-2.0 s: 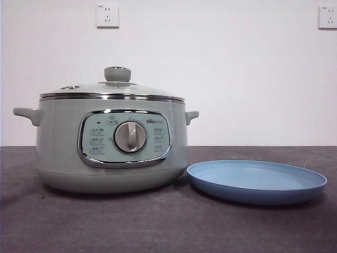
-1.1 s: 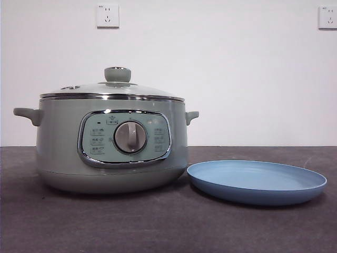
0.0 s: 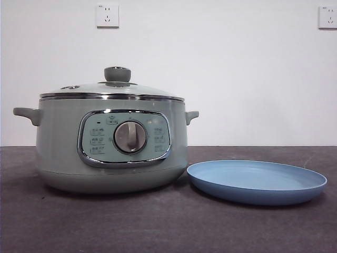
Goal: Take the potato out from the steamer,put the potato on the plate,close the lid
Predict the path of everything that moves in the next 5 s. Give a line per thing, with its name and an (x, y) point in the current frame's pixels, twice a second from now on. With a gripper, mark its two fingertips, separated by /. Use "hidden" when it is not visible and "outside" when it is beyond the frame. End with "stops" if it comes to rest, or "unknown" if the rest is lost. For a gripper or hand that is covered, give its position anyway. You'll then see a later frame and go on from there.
glass steamer lid with knob: (112, 87) (112, 87) (112, 87) (112, 87) (112, 87) (112, 84) (109, 57) (106, 0) hidden hidden hidden
left gripper: outside (87, 7)/(120, 1) (98, 56)/(132, 44) (102, 75)/(134, 67) (104, 80)/(131, 76) (106, 74)/(130, 72) (104, 55)/(128, 55) outside outside outside outside

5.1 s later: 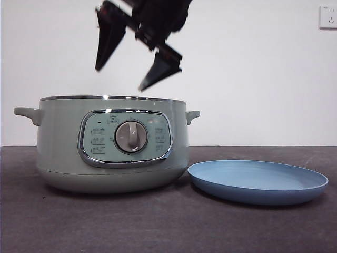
orange-brown potato: hidden hidden (119, 74) hidden hidden (259, 128) (252, 170) stops
right gripper: (97, 71)/(140, 91) (88, 127)/(129, 139) (104, 69)/(134, 69) outside outside (240, 125)/(273, 118) (234, 167)/(273, 167) (233, 116)/(278, 125) (234, 36)/(279, 53) outside outside

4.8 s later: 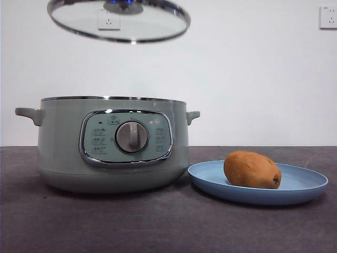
glass steamer lid with knob: (119, 16) (122, 54) (117, 85) (114, 87) (112, 88) stops
left gripper: outside (114, 36)/(138, 37) (113, 75)/(135, 73) (109, 78)/(132, 76) (107, 79)/(129, 77) (102, 81)/(128, 77) outside outside outside outside outside

